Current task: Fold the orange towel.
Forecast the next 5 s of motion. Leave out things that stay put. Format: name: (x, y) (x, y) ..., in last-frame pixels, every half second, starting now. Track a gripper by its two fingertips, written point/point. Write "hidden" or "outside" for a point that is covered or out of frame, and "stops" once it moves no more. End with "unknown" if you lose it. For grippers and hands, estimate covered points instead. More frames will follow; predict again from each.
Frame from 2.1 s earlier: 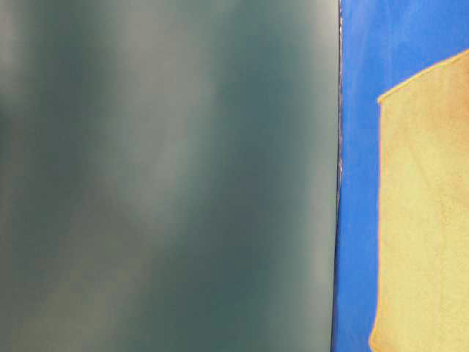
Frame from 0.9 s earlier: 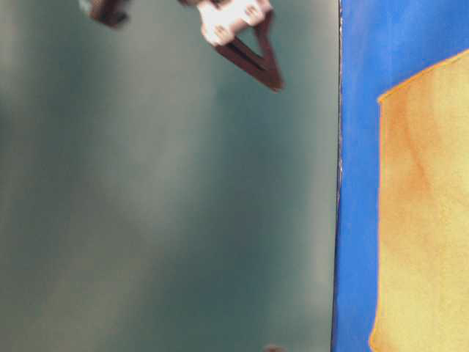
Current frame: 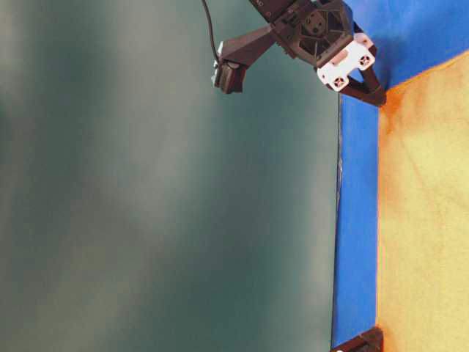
orange towel: (426, 216) (422, 217) (416, 218) (414, 218) (432, 209) (448, 200) stops
right gripper: (383, 105)/(383, 102) (374, 104)/(375, 101) (360, 103)/(361, 100) (359, 94)/(361, 91) (401, 72)/(404, 68) (446, 49)/(449, 45) (456, 48)/(465, 40) (433, 63)/(445, 52) (411, 76)/(415, 69) (456, 78)/(451, 72) (454, 82)/(452, 77)
left gripper: (380, 330)/(377, 328) (367, 332)/(364, 330) (350, 333)/(347, 331) outside outside outside outside outside outside outside outside

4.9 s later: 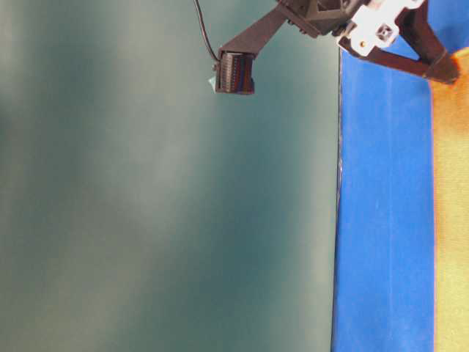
orange towel: (451, 198) (451, 198) (411, 199) (385, 206) (368, 217) (359, 184) (361, 121) (379, 57) (400, 89) (421, 121) (422, 132)
right gripper: (454, 81)/(453, 76) (449, 84)/(450, 79) (355, 80)/(356, 76) (305, 86)/(307, 81) (273, 127)/(275, 123) (242, 189)/(245, 186) (246, 156)/(248, 153) (268, 114)/(270, 110) (297, 137)/(299, 134) (325, 160)/(328, 157) (307, 129)/(301, 126)
left gripper: outside outside outside outside (281, 304)/(276, 300) (281, 172)/(272, 169) (279, 90)/(270, 87) (316, 23)/(307, 23) (384, 83)/(374, 80) (450, 142)/(440, 137) (392, 208)/(380, 199)

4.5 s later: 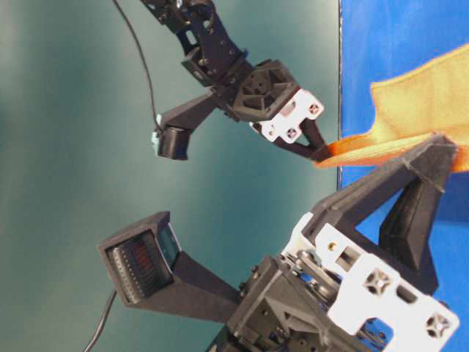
orange towel: (421, 121) (422, 132) (423, 144) (424, 150) (424, 150) (424, 150) (424, 150) (424, 150) (422, 150) (409, 149) (406, 147)
right gripper: (325, 161)/(328, 157) (307, 129)/(302, 127) (289, 98)/(275, 97) (265, 45)/(253, 47) (260, 18)/(263, 16) (283, 61)/(286, 58) (362, 112)/(363, 107) (387, 112)/(388, 106) (381, 116)/(383, 111) (357, 113)/(358, 109) (356, 104)/(359, 100)
left gripper: (451, 141)/(441, 136) (393, 207)/(381, 199) (335, 273)/(321, 261) (281, 338)/(267, 326) outside (272, 284)/(265, 280) (364, 204)/(359, 201) (388, 200)/(383, 197) (382, 201)/(378, 198) (358, 204)/(354, 201) (353, 210)/(348, 207)

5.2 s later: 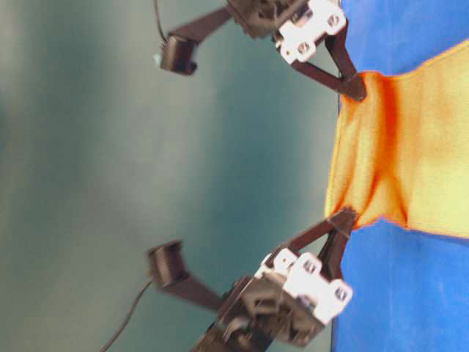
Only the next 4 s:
orange towel: (407, 147) (428, 140) (443, 136) stops
right gripper: (361, 100)/(364, 95) (413, 80)/(417, 76) (457, 64)/(450, 59) (424, 51)/(400, 54) (359, 40)/(343, 53) outside outside outside outside
left gripper: (355, 212)/(350, 209) (421, 222)/(416, 220) (468, 233)/(459, 227) (429, 262)/(405, 244) (372, 290)/(341, 269) outside outside outside outside

